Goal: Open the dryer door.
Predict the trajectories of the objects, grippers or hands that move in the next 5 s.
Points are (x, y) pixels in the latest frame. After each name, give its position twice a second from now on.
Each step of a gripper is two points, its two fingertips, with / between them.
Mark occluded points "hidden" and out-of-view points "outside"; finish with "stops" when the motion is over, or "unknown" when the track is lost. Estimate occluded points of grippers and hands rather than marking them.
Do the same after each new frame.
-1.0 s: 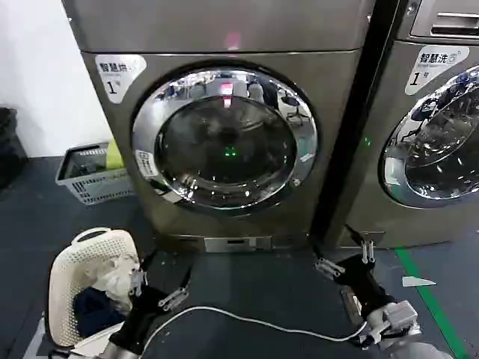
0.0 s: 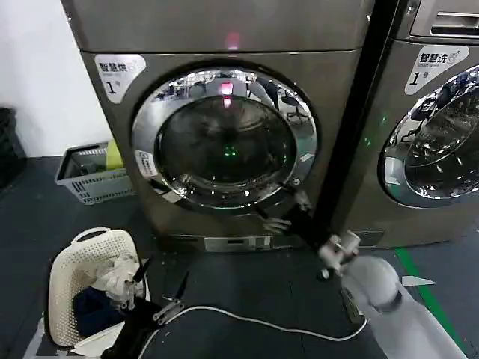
round glass dryer door with chrome rim: (225, 140) (225, 140) (225, 140) (225, 140) (224, 140) (222, 146) (220, 160) (225, 179) (241, 195) (260, 207) (308, 221)
left gripper: (152, 257)/(188, 271) (153, 258)/(189, 272) (154, 259)/(190, 272) (153, 259)/(191, 273) (153, 259)/(190, 274) (142, 257)/(178, 273) (100, 248)/(137, 259) (66, 234)/(107, 239) (109, 221)/(146, 235) (186, 208)/(216, 238) (253, 217)/(283, 253)
right gripper: (254, 206)/(281, 184) (213, 200)/(240, 178) (172, 194)/(198, 172) (149, 189)/(175, 167) (138, 190)/(162, 164) (140, 204)/(158, 174) (153, 241)/(161, 203) (184, 279)/(178, 234) (242, 298)/(236, 253) (319, 300)/(329, 252) outside

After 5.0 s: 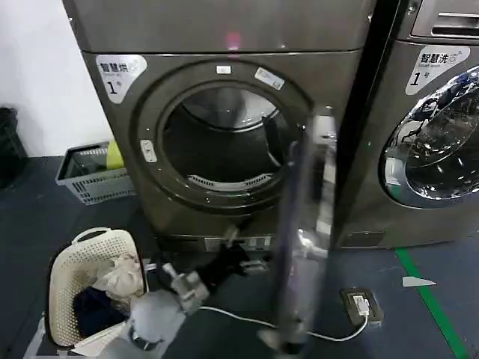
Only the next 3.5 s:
round glass dryer door with chrome rim: (308, 221) (388, 224) (402, 198) (404, 190) stops
left gripper: (253, 217)/(283, 253) (323, 218)/(350, 254) (386, 213)/(406, 253) (394, 212)/(415, 252) (354, 208)/(380, 246) (260, 207)/(278, 244) (167, 250)/(168, 268) (131, 280)/(127, 284)

